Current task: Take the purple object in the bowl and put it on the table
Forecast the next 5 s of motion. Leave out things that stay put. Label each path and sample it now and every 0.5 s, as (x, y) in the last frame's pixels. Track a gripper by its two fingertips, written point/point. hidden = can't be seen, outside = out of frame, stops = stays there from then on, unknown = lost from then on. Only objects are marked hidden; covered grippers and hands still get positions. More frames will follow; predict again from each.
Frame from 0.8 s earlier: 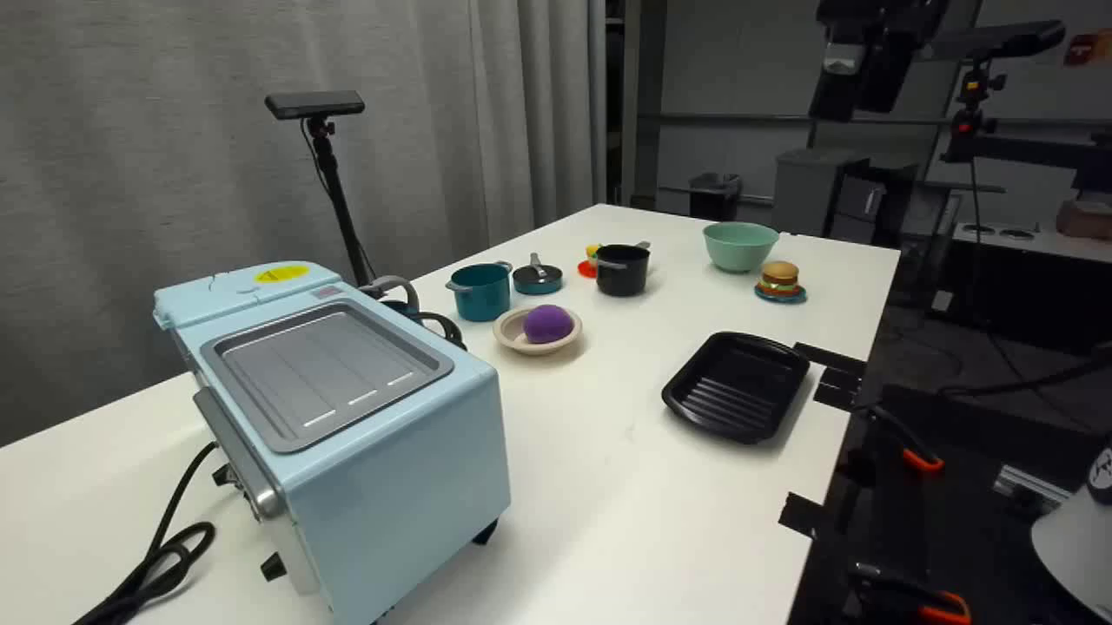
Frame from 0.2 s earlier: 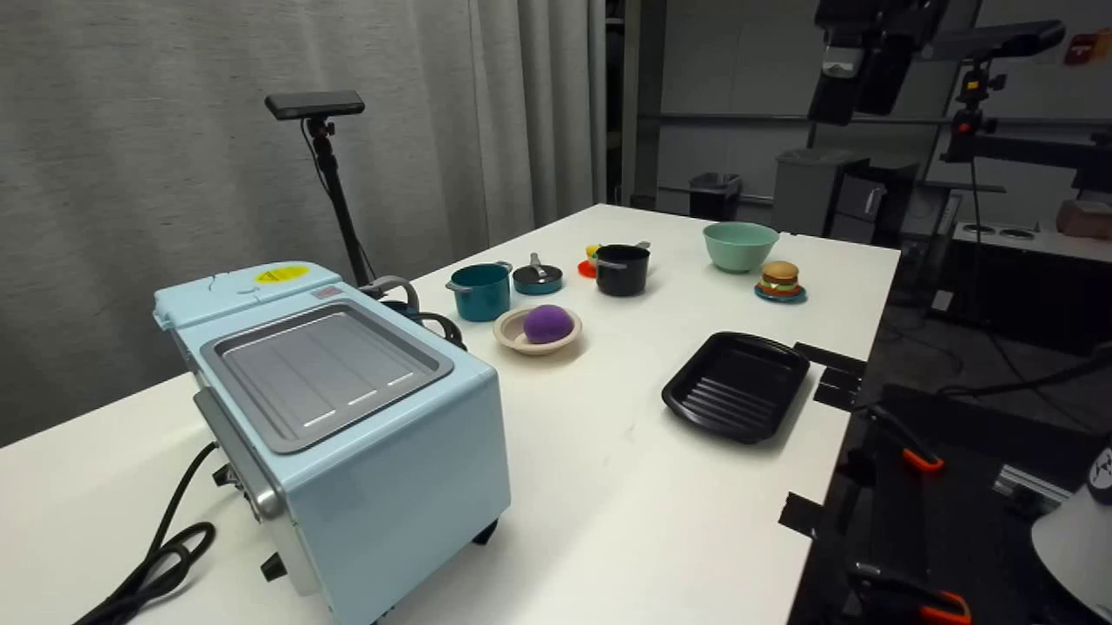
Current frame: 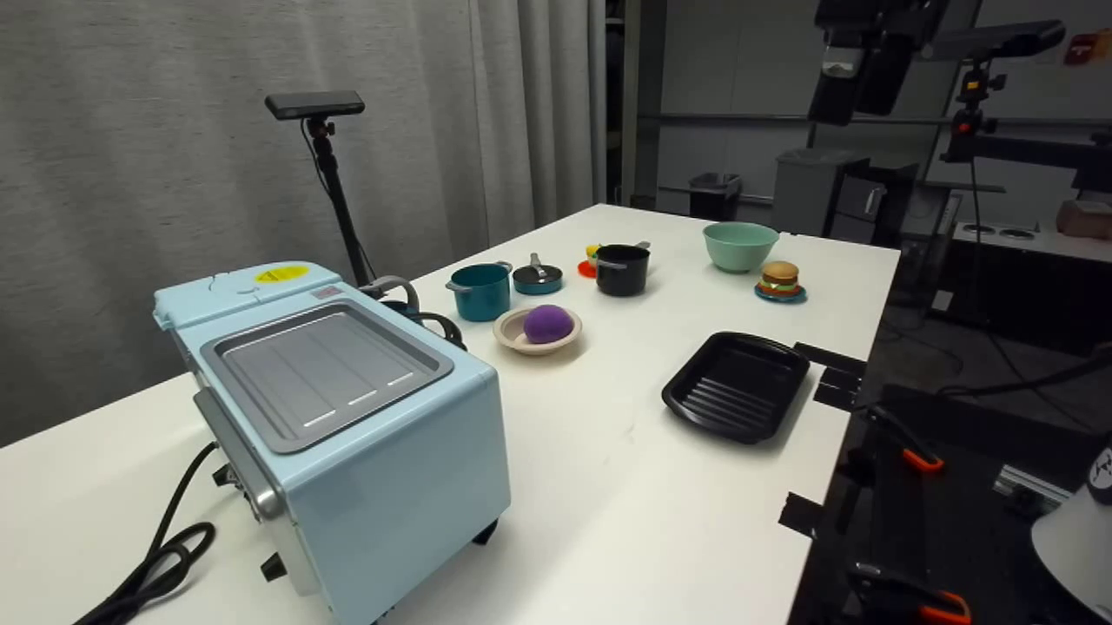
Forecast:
gripper: (868, 109)/(826, 118) (831, 131)/(783, 146) (722, 176)/(665, 196) (655, 209)/(598, 230) (614, 245)/(559, 261) (585, 272)/(533, 287) (573, 269)/(523, 285) (576, 274)/(528, 290) (572, 291)/(526, 308) (561, 308)/(517, 324) (555, 313)/(525, 325)

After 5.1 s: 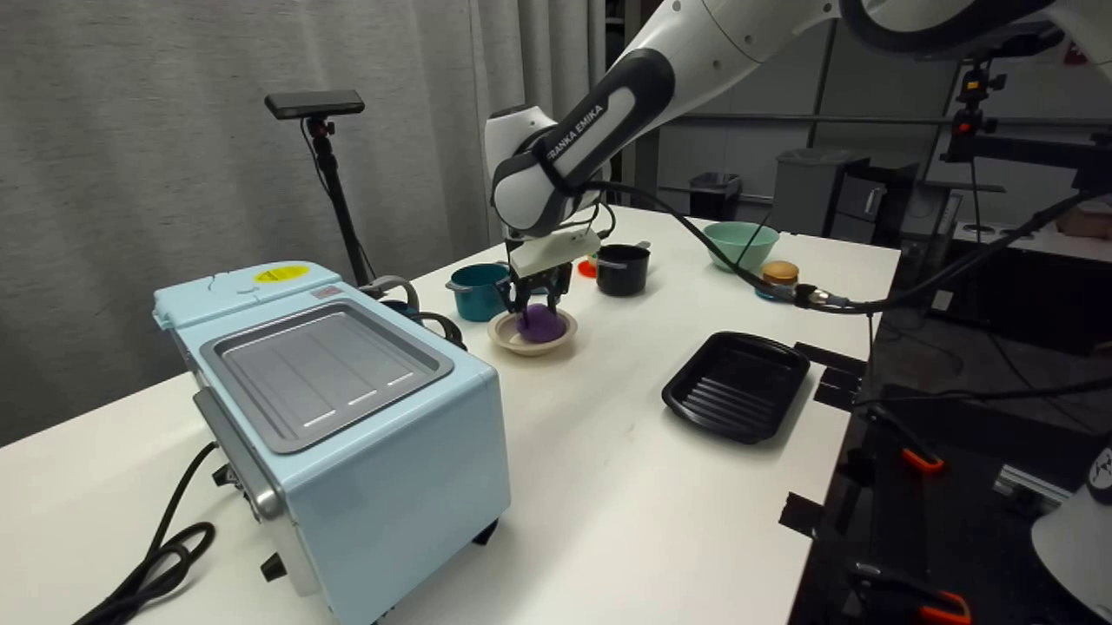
purple plush toy: (540, 325) (534, 310) (538, 260) (586, 237) (646, 279) (665, 316) (661, 347) (651, 346) stops
gripper: (552, 314)/(527, 323) (540, 304)/(532, 307) (540, 250)/(534, 252) (592, 229)/(585, 231) (654, 273)/(648, 275) (670, 309)/(663, 312) (665, 343)/(659, 346) (661, 334)/(638, 342) (669, 307)/(623, 322) (676, 266)/(628, 279) (678, 245)/(629, 258)

